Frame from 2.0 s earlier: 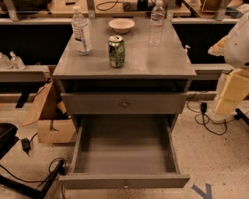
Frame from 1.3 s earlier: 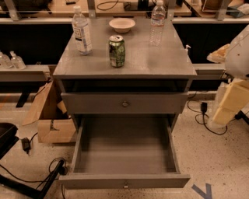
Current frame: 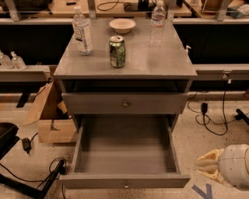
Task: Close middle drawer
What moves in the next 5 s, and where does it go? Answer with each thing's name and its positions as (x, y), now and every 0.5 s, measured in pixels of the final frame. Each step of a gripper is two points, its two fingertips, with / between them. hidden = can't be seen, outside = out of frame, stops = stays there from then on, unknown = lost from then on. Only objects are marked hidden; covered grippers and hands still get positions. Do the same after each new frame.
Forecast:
gray wooden drawer with knob: (125, 152) (125, 152) (125, 152) (125, 152) (125, 152) (125, 152) (125, 152) (125, 151) (125, 149) (125, 147) (124, 144)
robot gripper: (195, 163)/(195, 168) (192, 169)/(192, 173) (185, 173)/(185, 176) (176, 176)/(176, 179) (167, 180)/(167, 182) (165, 183)/(165, 186) (162, 187)/(163, 190) (160, 184)/(160, 187) (157, 181)/(157, 183) (155, 177)/(155, 179) (153, 171)/(153, 174)

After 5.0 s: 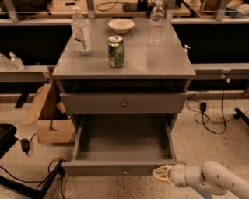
gray wooden drawer with knob: (124, 144) (125, 141) (125, 139) (125, 138) (125, 136) (125, 136) stops
robot gripper: (153, 171)/(153, 174) (151, 167)/(152, 169) (151, 166)/(151, 168) (148, 160)/(149, 162) (148, 160)/(148, 162) (148, 158)/(149, 168) (149, 152)/(151, 183) (149, 154)/(150, 180) (147, 158)/(147, 170) (145, 161)/(145, 164) (146, 158)/(146, 160)

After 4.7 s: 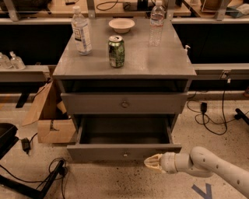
gray wooden drawer with knob: (125, 134) (125, 134) (125, 132) (125, 129) (125, 128) (125, 127) (125, 126) (125, 124) (125, 123) (125, 121) (125, 120)
robot gripper: (144, 162)/(145, 164) (146, 156)/(147, 158) (149, 150)/(149, 152) (150, 147)/(150, 148) (152, 144)/(152, 146) (154, 142)/(155, 144) (156, 141)/(156, 143) (158, 139)/(158, 141) (159, 137)/(159, 139) (160, 136)/(161, 138) (161, 135)/(162, 137)

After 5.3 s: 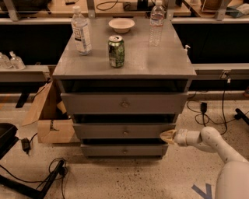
robot gripper: (160, 135)/(161, 137) (160, 135)/(160, 138) (160, 133)/(158, 139) (158, 135)/(158, 137) (162, 137)/(162, 139) (170, 139)/(170, 142) (181, 144)/(182, 148) (181, 144)/(182, 147) (184, 140)/(186, 144) (192, 134)/(194, 138) (207, 126)/(209, 129)

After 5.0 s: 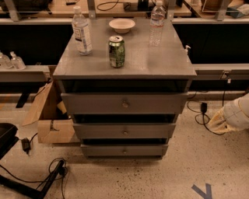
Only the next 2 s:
robot gripper: (207, 126)/(209, 129) (221, 125)/(223, 129) (225, 124)/(227, 128) (223, 122)/(228, 131) (218, 115)/(235, 141)

